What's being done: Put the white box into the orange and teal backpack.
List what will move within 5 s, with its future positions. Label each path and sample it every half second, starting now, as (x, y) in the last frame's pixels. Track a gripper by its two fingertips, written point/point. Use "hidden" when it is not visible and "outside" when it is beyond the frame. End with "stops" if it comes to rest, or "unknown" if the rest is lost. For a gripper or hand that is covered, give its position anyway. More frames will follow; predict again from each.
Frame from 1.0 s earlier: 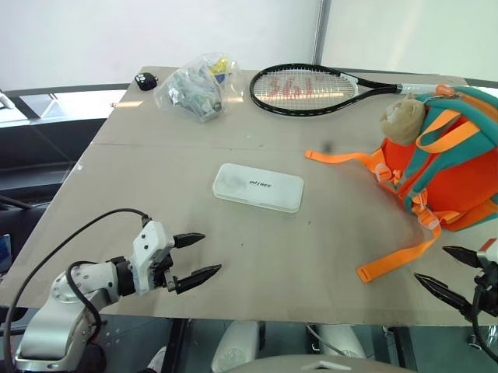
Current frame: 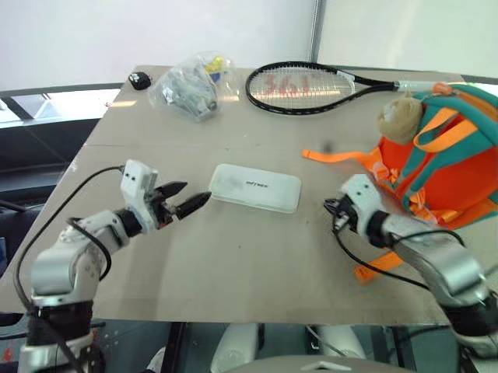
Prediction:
white plastic box: (255, 188) (250, 187) (258, 191) (264, 197) (266, 186) (265, 175) (252, 160) (229, 130) (243, 122) (291, 125) (329, 129)
orange and teal backpack: (444, 157) (440, 153) (438, 152) (440, 152) (445, 156) (439, 152) (441, 147) (413, 139) (388, 148) (401, 157) (407, 164)
tan plush zipper charm: (400, 120) (395, 117) (391, 116) (393, 116) (401, 119) (391, 115) (396, 103) (357, 105) (339, 145) (351, 153) (356, 160)
left gripper: (212, 193)/(188, 183) (226, 179)/(217, 183) (255, 197)/(247, 199) (257, 201)/(252, 203) (259, 191)/(254, 194) (259, 182)/(255, 186) (249, 169)/(245, 174) (228, 140)/(225, 145) (236, 137)/(232, 140) (280, 142)/(275, 141) (322, 148)/(318, 144)
right gripper: (324, 204)/(328, 200) (299, 194)/(303, 191) (303, 197)/(307, 194) (313, 199)/(316, 195) (376, 206)/(407, 189) (413, 180)/(451, 171) (392, 137)/(399, 136) (360, 120)/(365, 119) (366, 179)/(370, 177) (379, 194)/(383, 192) (380, 198)/(384, 196)

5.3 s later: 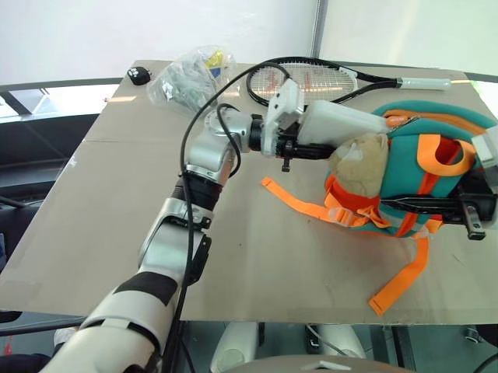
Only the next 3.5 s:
orange and teal backpack: (411, 168) (412, 174) (401, 167) (400, 165) (400, 162) (392, 154) (384, 146) (383, 146)
tan plush zipper charm: (359, 164) (352, 171) (348, 158) (349, 156) (346, 158) (323, 166) (299, 174) (286, 176)
left gripper: (347, 152)/(344, 146) (383, 166)/(383, 156) (338, 153)/(337, 133) (344, 157)/(337, 140) (350, 160)/(343, 155) (325, 167)/(319, 166) (299, 174)/(294, 177) (286, 176)/(282, 181)
right gripper: (381, 200)/(384, 199) (369, 205)/(373, 203) (371, 197)/(376, 195) (369, 193)/(373, 191) (369, 187)/(373, 186) (376, 176)/(380, 174) (382, 164)/(387, 163) (386, 166)/(391, 166)

